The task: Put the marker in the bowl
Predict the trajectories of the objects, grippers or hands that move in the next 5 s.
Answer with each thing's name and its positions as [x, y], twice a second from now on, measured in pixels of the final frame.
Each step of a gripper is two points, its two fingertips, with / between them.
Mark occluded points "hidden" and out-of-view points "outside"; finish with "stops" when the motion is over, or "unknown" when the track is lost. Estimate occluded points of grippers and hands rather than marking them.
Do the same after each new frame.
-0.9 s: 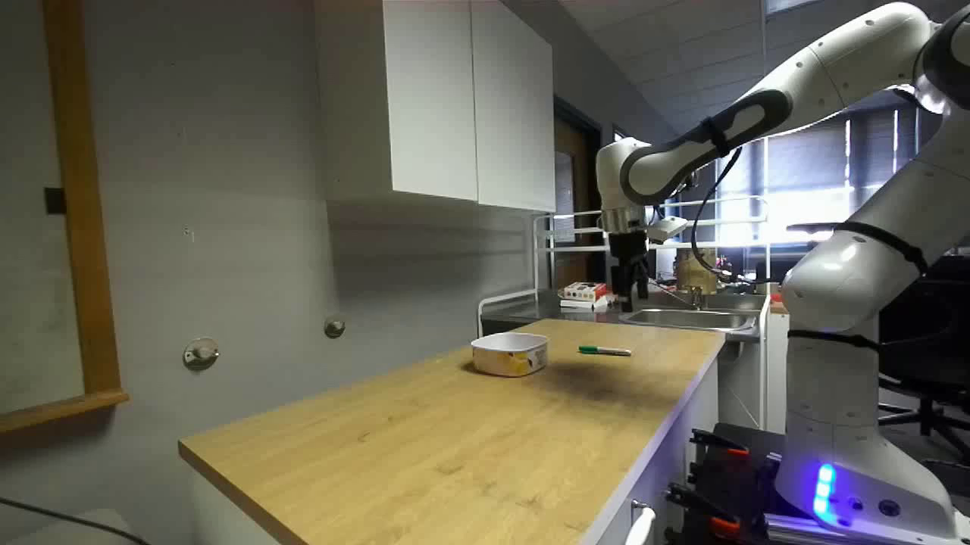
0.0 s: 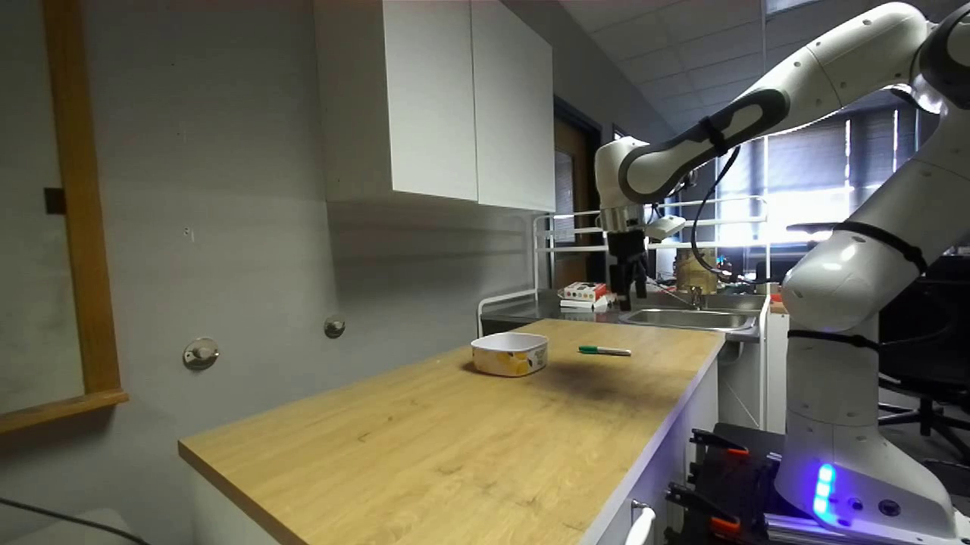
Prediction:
green-capped marker: [605, 351] [605, 351] [605, 351] [605, 351] [605, 351] [605, 351] [605, 351] [605, 351] [605, 351] [600, 341] [589, 320]
gripper: [641, 297]/[626, 309] [624, 286]/[609, 297] [614, 295]/[602, 305] [614, 317]/[609, 325] [603, 323]/[601, 330] [604, 333]/[602, 337] [606, 342]/[603, 345] [605, 348]/[603, 351] [603, 352]/[602, 354] [603, 352]/[602, 352] [593, 330]/[592, 331]

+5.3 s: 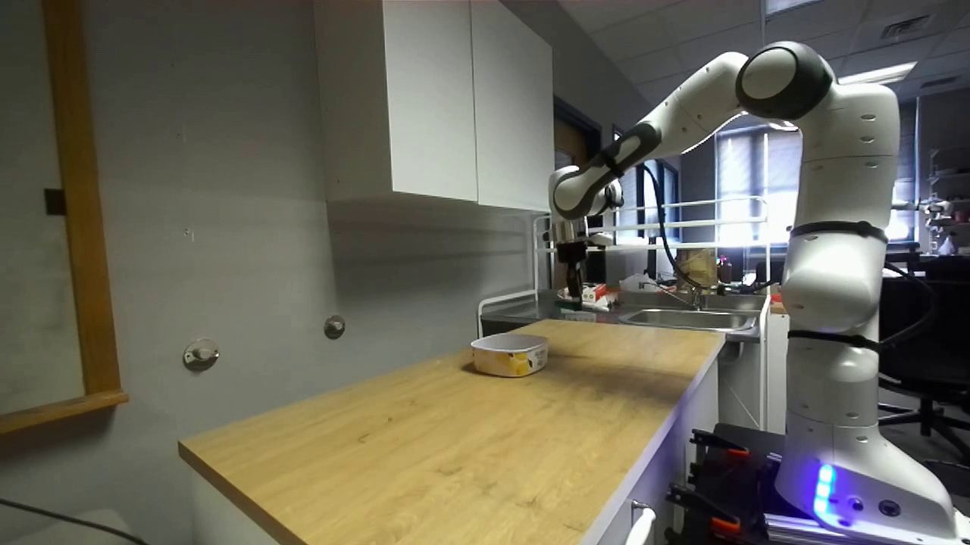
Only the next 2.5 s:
green-capped marker: [582, 306] [557, 291] [540, 289] [534, 302] [530, 315] [537, 327]
gripper: [579, 308]/[578, 309] [556, 292]/[556, 294] [537, 291]/[536, 293] [523, 298]/[522, 300] [528, 317]/[528, 319] [538, 329]/[537, 331]

